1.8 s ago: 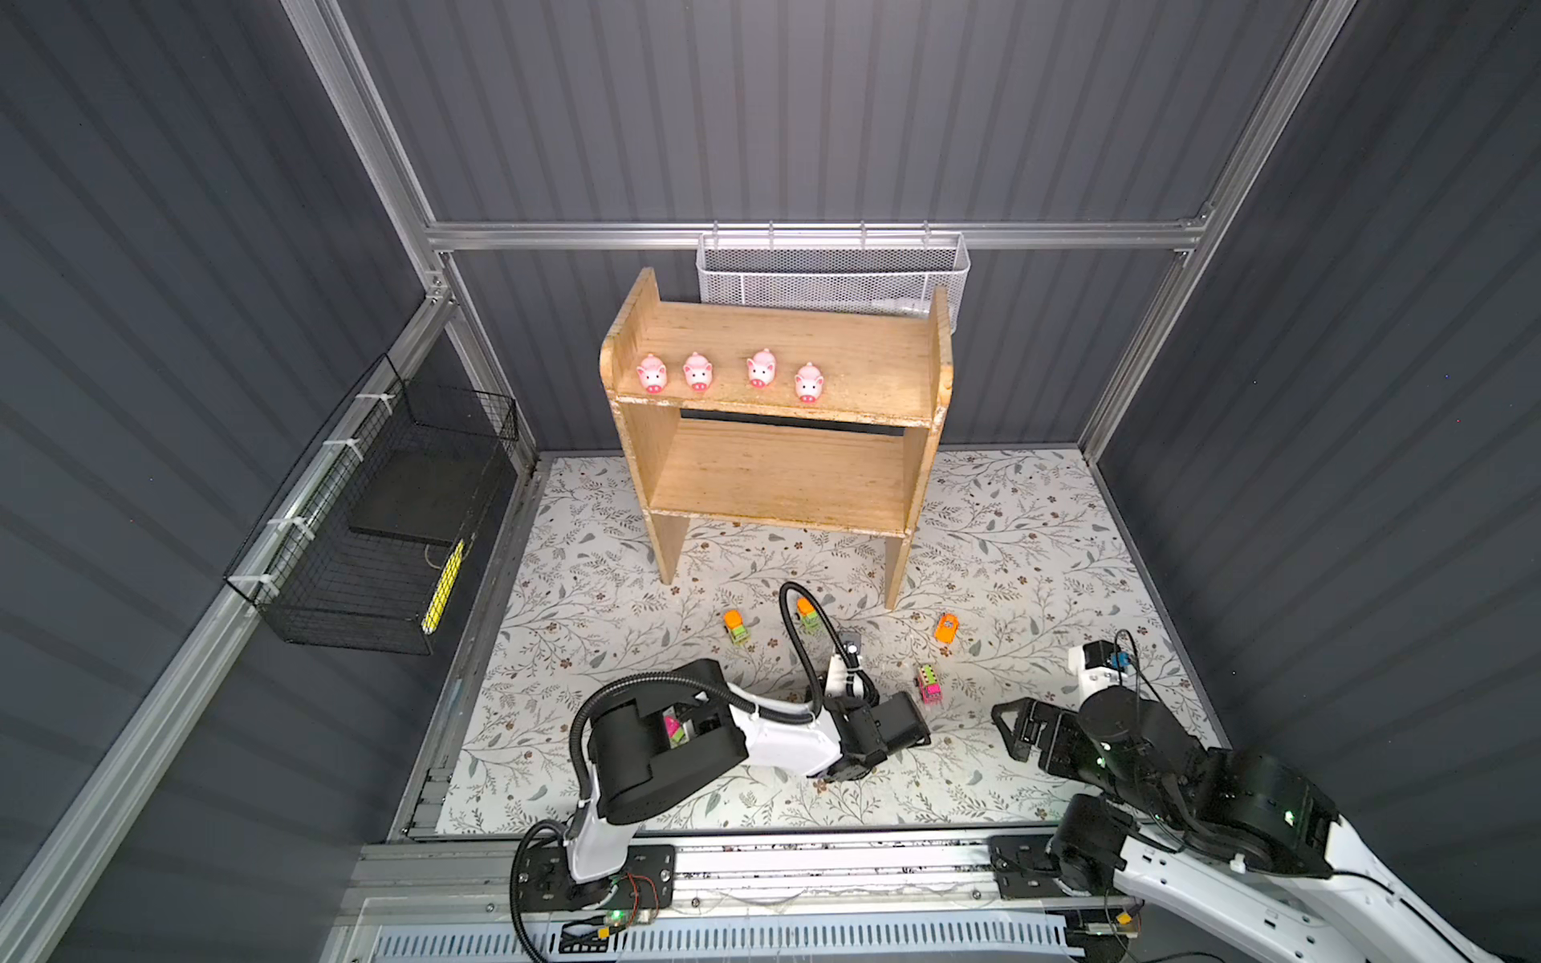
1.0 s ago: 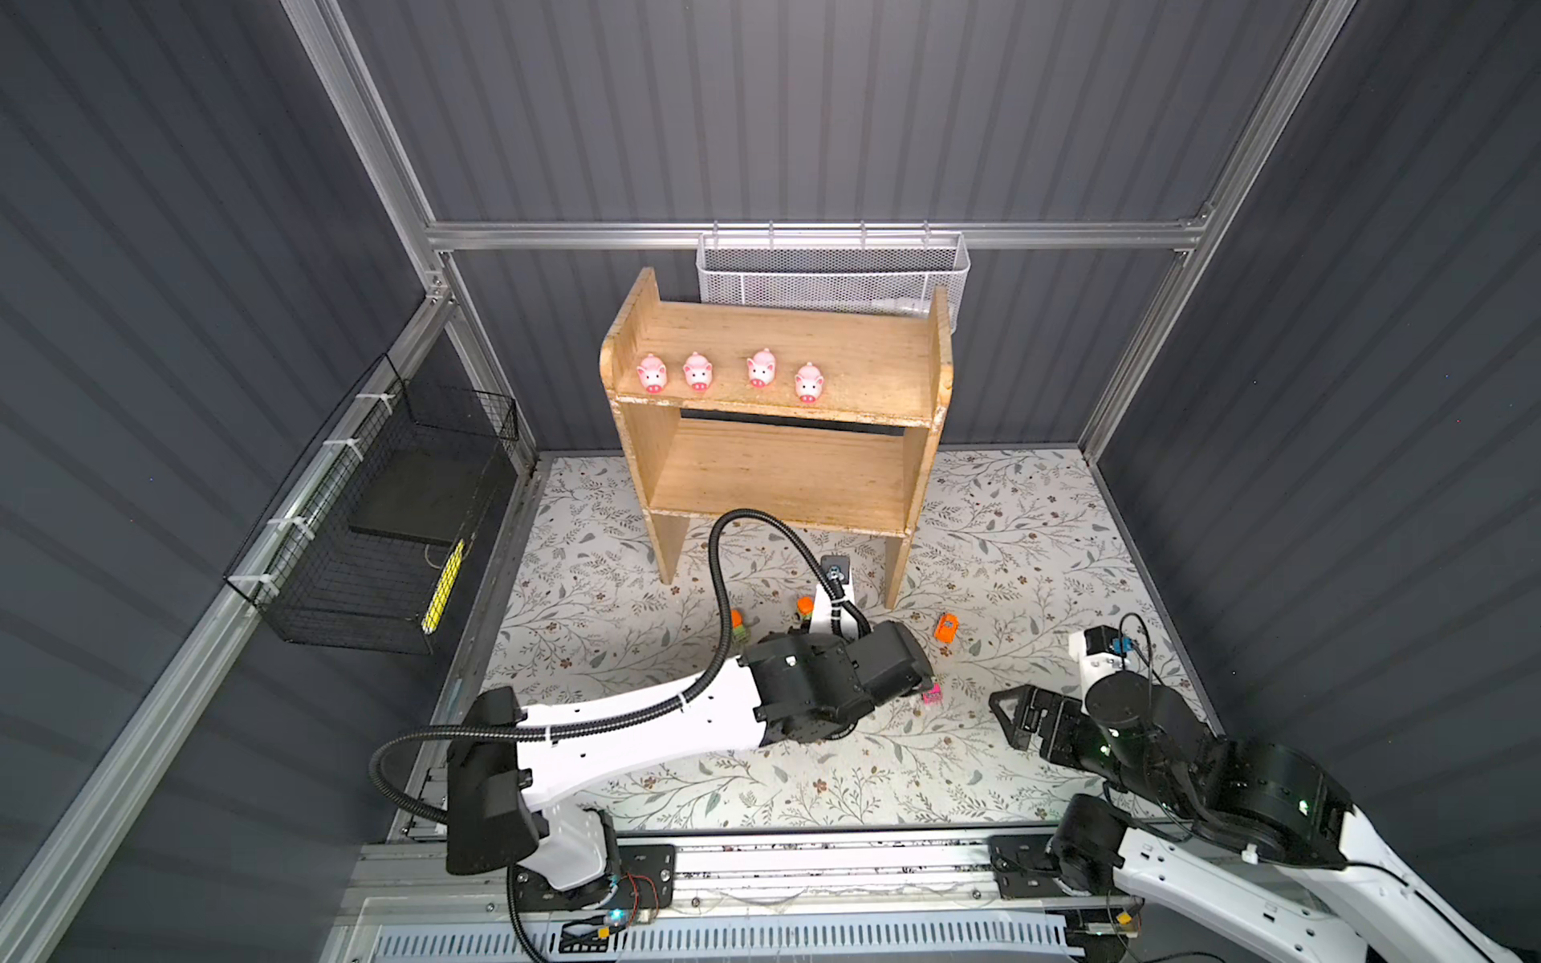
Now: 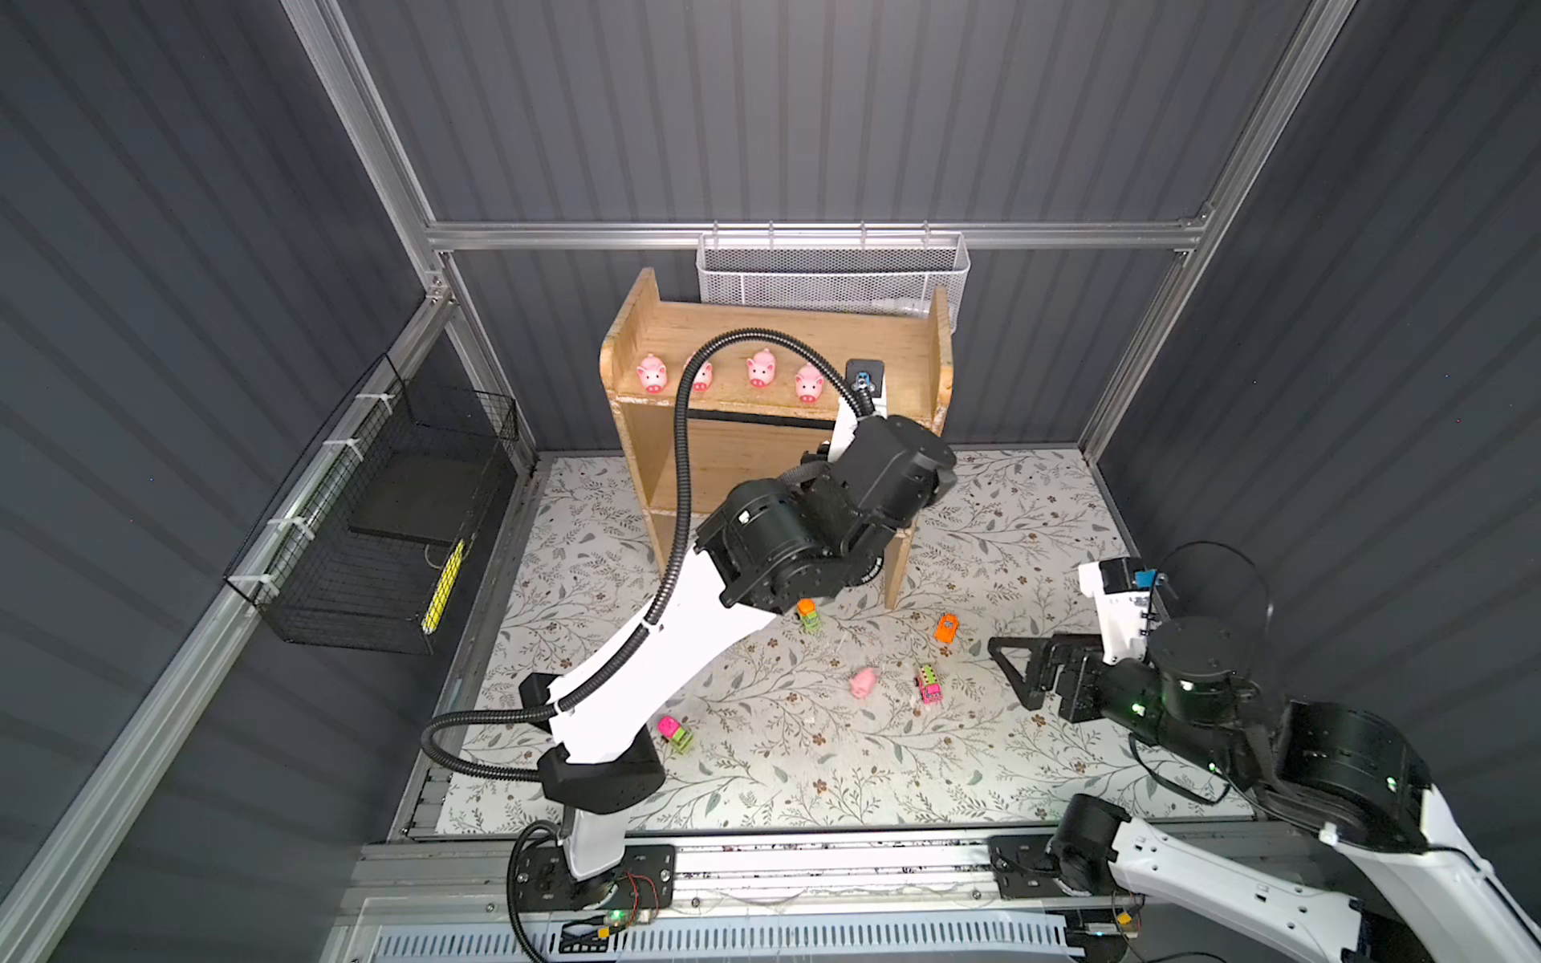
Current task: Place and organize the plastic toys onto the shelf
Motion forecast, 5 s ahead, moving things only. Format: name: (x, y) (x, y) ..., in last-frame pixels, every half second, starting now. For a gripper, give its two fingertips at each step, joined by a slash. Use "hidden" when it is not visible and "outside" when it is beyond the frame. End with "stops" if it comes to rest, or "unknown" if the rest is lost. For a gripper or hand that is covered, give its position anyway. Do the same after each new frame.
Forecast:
pink pig toy: (862, 681) hidden hidden hidden hidden hidden (840, 720) hidden hidden hidden hidden
robot's left gripper: (854, 451)/(883, 454) (770, 572)/(799, 577) (709, 666)/(753, 669) (707, 710)/(749, 712) (731, 712)/(750, 714) (794, 712)/(814, 711) (835, 731)/(851, 730) (842, 714)/(854, 716) (781, 713)/(794, 717) (782, 713)/(804, 721) (812, 713)/(835, 722)
robot's right gripper: (989, 644)/(1050, 640) (966, 656)/(1032, 646) (945, 675)/(1007, 667) (945, 691)/(1005, 686) (947, 697)/(1007, 693) (936, 711)/(993, 709) (940, 715)/(997, 716) (940, 716)/(998, 717) (955, 718)/(1014, 720) stops

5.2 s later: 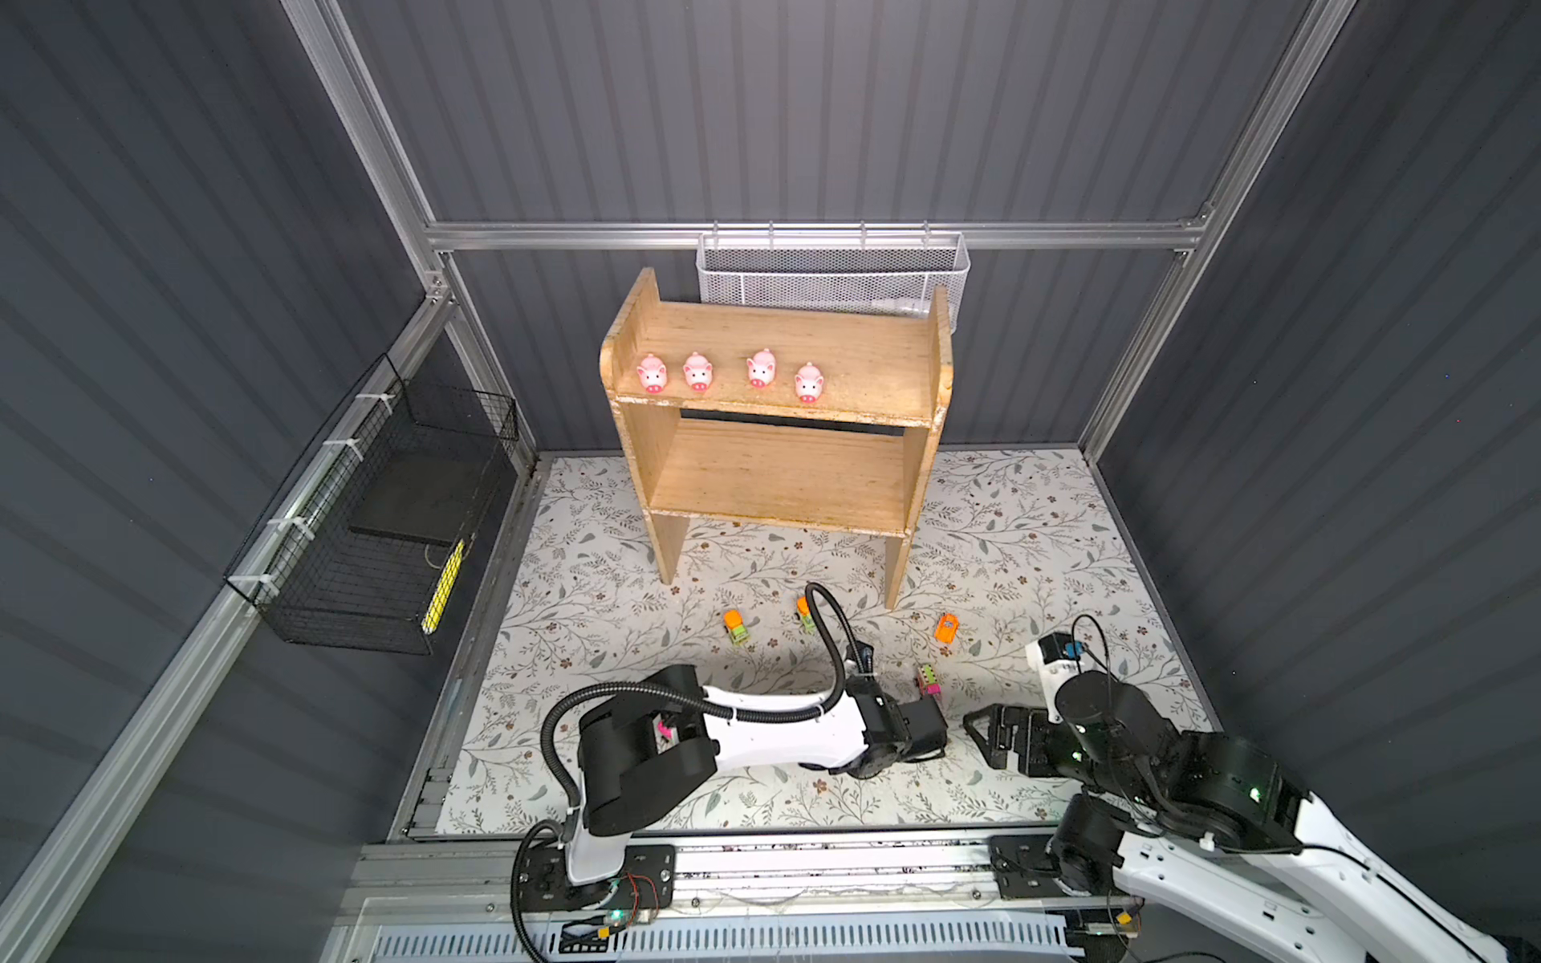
robot's left gripper: (805, 711)/(833, 722) (788, 721)/(825, 725) (801, 715)/(842, 718) (794, 712)/(830, 713) (803, 709)/(824, 708) (806, 708)/(823, 709) (817, 685)/(834, 686) (840, 621)/(859, 624) (858, 506)/(877, 509) (864, 433)/(884, 438) (857, 400)/(875, 403)
robot's right gripper: (965, 721)/(1026, 724) (969, 721)/(1027, 723) (977, 727)/(1035, 728) (977, 729)/(1034, 731) (975, 727)/(1033, 729) (972, 728)/(1030, 730) (969, 723)/(1027, 725) (959, 703)/(1018, 705) (944, 662)/(1003, 662) (944, 622)/(1005, 620) (966, 572)/(1031, 567)

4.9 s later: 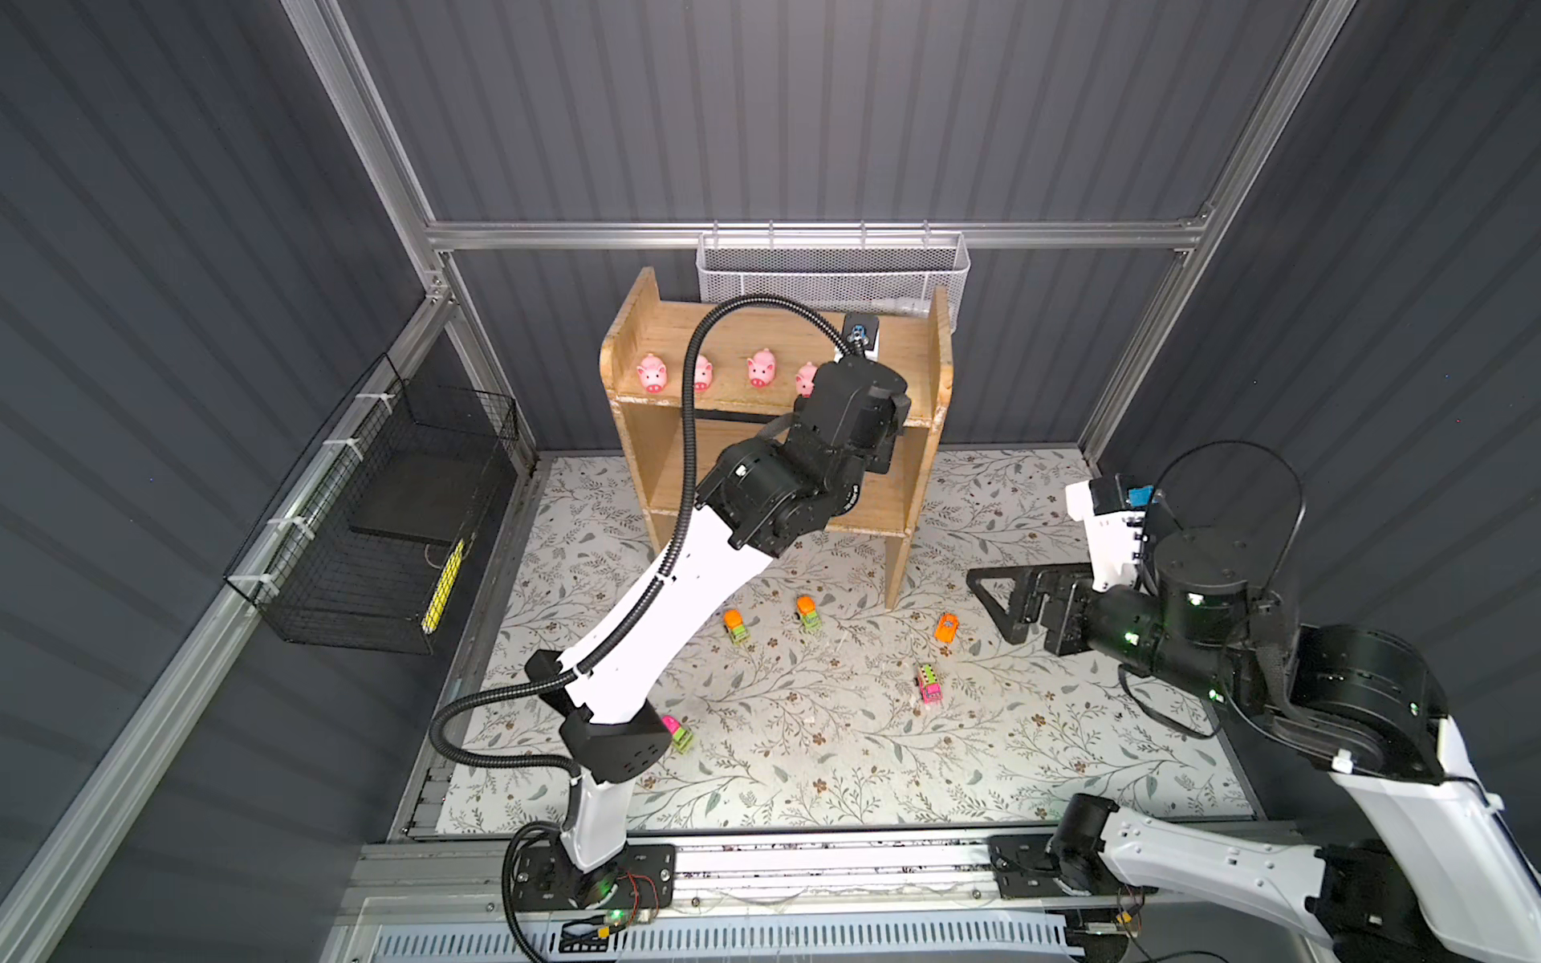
robot's left gripper: (849, 400)/(867, 404) (871, 379)/(890, 382) (880, 385)/(899, 388) (886, 382)/(907, 385) (887, 380)/(909, 383) (889, 381)/(914, 385) (886, 380)/(921, 386) (882, 376)/(924, 383) (873, 365)/(919, 371) (856, 372)/(905, 381) (716, 477)/(768, 478)
robot's right gripper: (968, 578)/(1030, 574) (974, 572)/(1042, 568) (996, 573)/(1065, 572) (1002, 574)/(1072, 575) (1008, 576)/(1078, 577) (1010, 576)/(1081, 579) (1012, 577)/(1082, 581) (1014, 579)/(1083, 584) (1021, 583)/(1089, 587) (1024, 588)/(1091, 592) (993, 606)/(1057, 606)

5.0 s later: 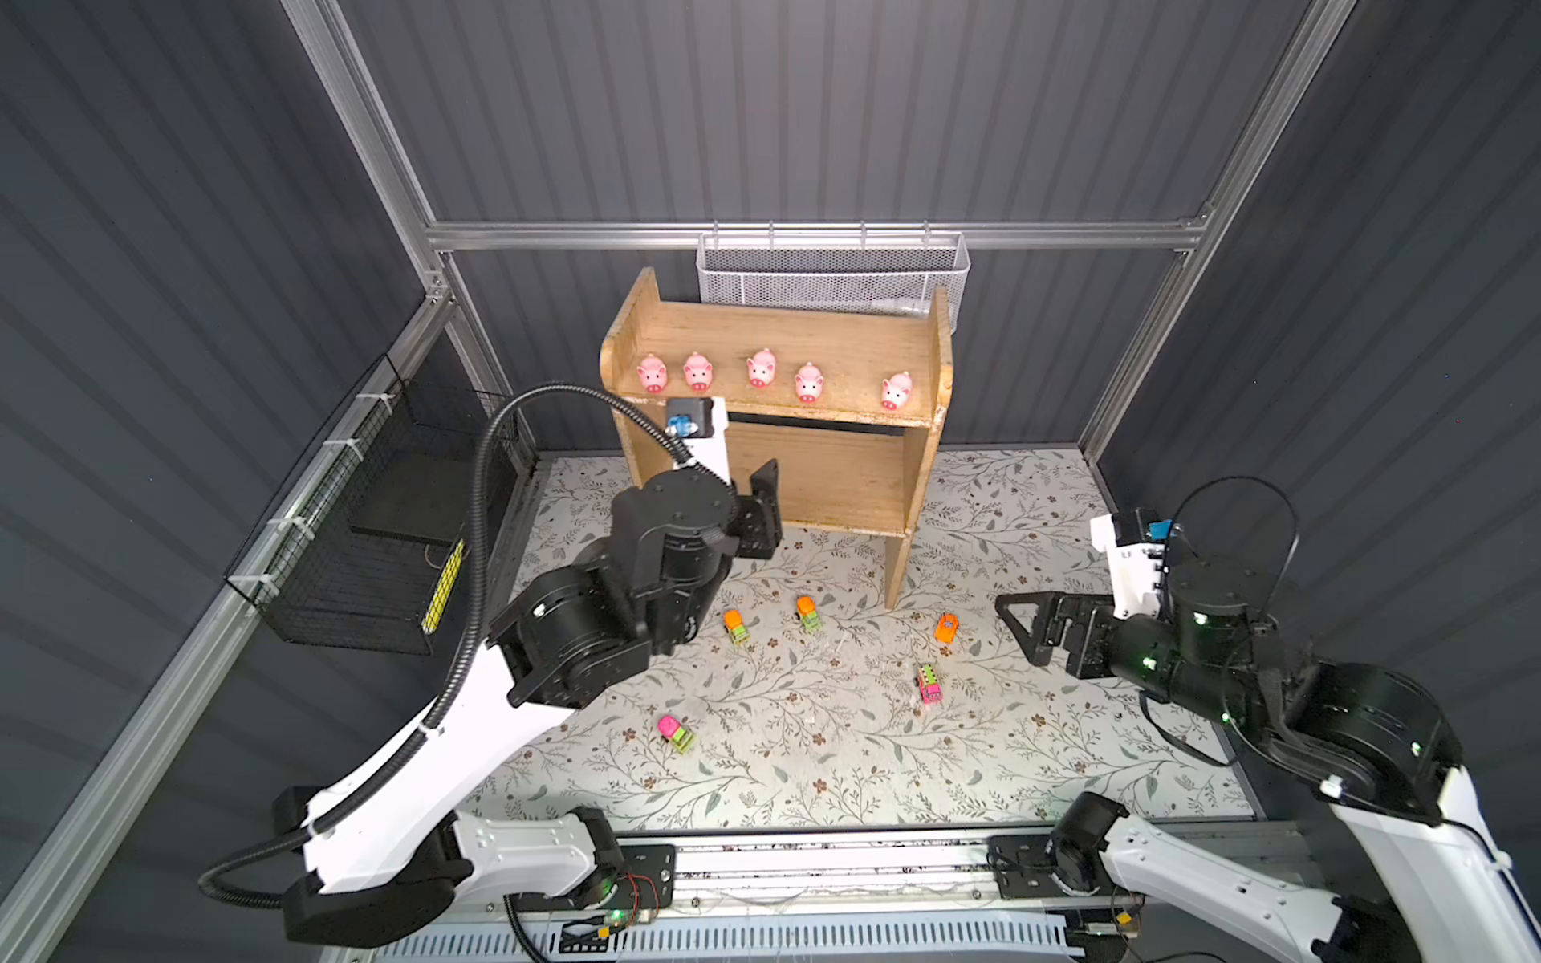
pink and green toy truck: (674, 729) (674, 729) hidden hidden hidden hidden hidden hidden (698, 679) hidden hidden
robot's left gripper: (725, 465)/(778, 467) (659, 629)/(709, 621) (649, 708)/(692, 693) (666, 747)/(707, 727) (660, 747)/(697, 722) (666, 742)/(694, 725) (678, 718)/(696, 712) (688, 693)/(725, 686) (676, 694)/(711, 687) (691, 694)/(715, 690) (699, 675)/(715, 672)
robot's right gripper: (996, 603)/(1061, 603) (950, 646)/(1008, 645) (940, 668)/(994, 668) (944, 682)/(998, 680) (948, 689)/(1001, 686) (959, 697)/(1012, 694) (953, 697)/(1008, 694) (957, 701)/(1012, 698) (958, 703)/(1013, 701) stops

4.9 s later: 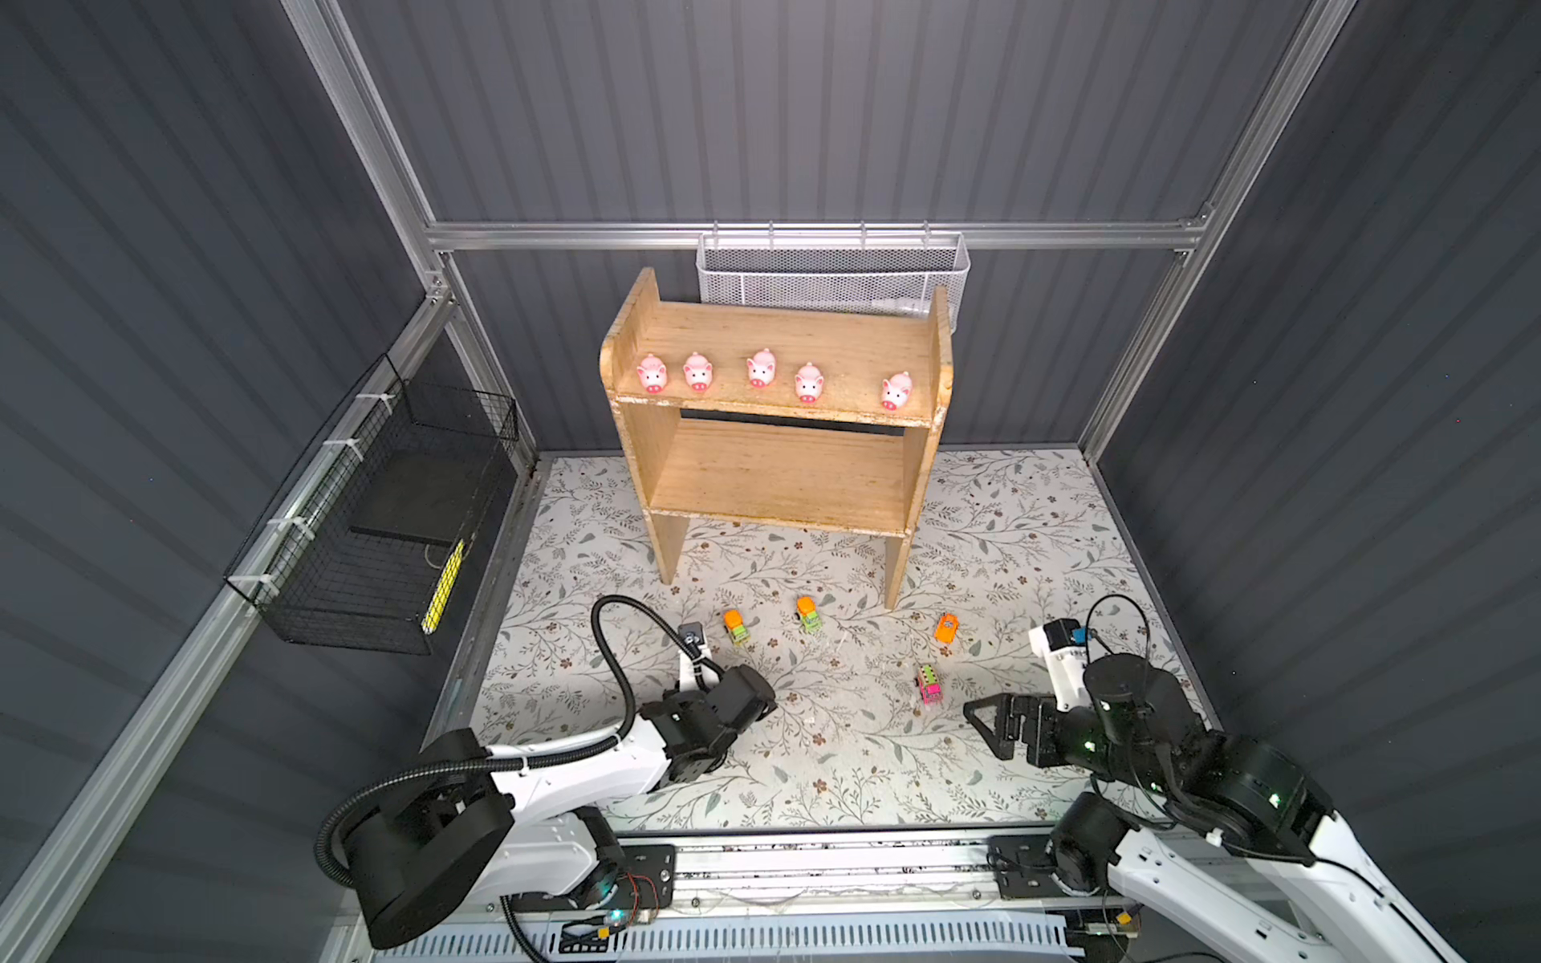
robot's left gripper: (699, 678)/(715, 675) (716, 625)/(733, 624) (709, 555)/(726, 555) (700, 516)/(716, 516) (694, 512)/(712, 513) (631, 636)/(664, 627) (607, 712)/(645, 688) (610, 723)/(645, 701) (608, 705)/(643, 682) (610, 697)/(639, 678) (620, 685)/(635, 675)
robot's right gripper: (965, 709)/(1021, 708) (950, 701)/(1001, 696) (899, 649)/(947, 633) (878, 620)/(927, 603) (874, 613)/(925, 596) (873, 638)/(922, 620) (895, 662)/(942, 643) (908, 668)/(956, 649) stops

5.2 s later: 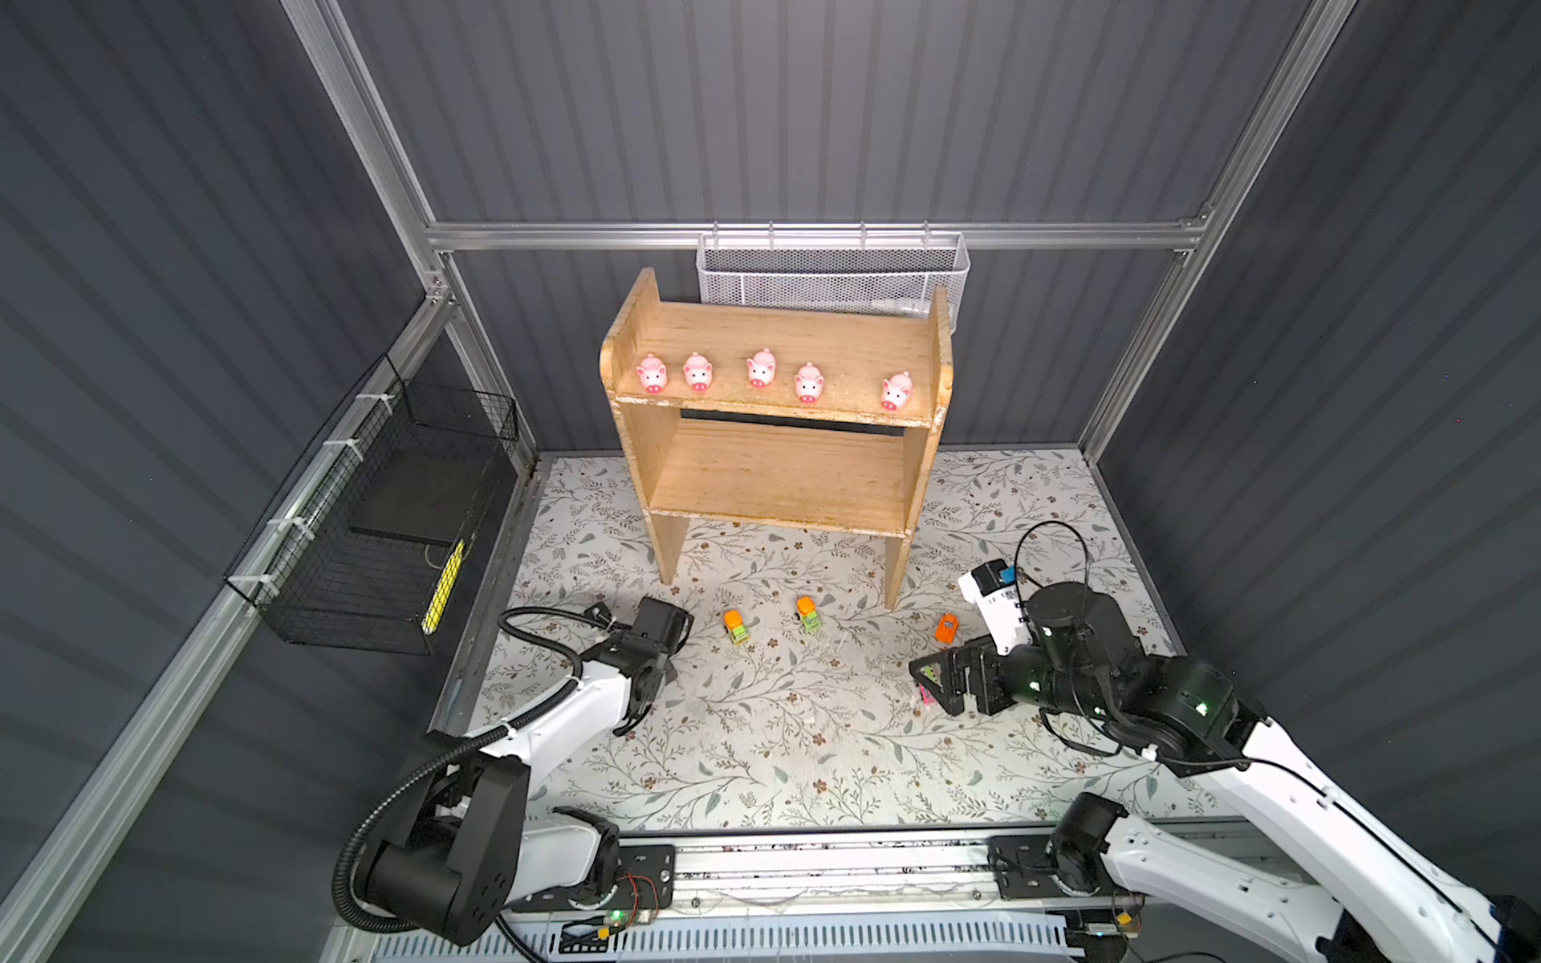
pink and green toy truck: hidden (662, 713) (681, 726) hidden (691, 710) hidden hidden hidden hidden (715, 674) (715, 674)
robot's left gripper: (624, 680)/(639, 670) (642, 684)/(658, 676) (677, 723)/(693, 717) (680, 725)/(708, 717) (680, 704)/(710, 696) (676, 722)/(706, 711) (712, 722)/(741, 713) (733, 685)/(761, 679) (734, 654)/(772, 650) (680, 708)/(728, 707) (693, 687)/(735, 686)
robot's right gripper: (912, 668)/(964, 649) (917, 670)/(968, 650) (921, 674)/(970, 653) (916, 671)/(967, 652) (914, 667)/(965, 650) (920, 669)/(969, 652) (932, 672)/(980, 657) (949, 680)/(994, 667) (948, 683)/(995, 672) (922, 696)/(967, 679) (919, 707)/(966, 689)

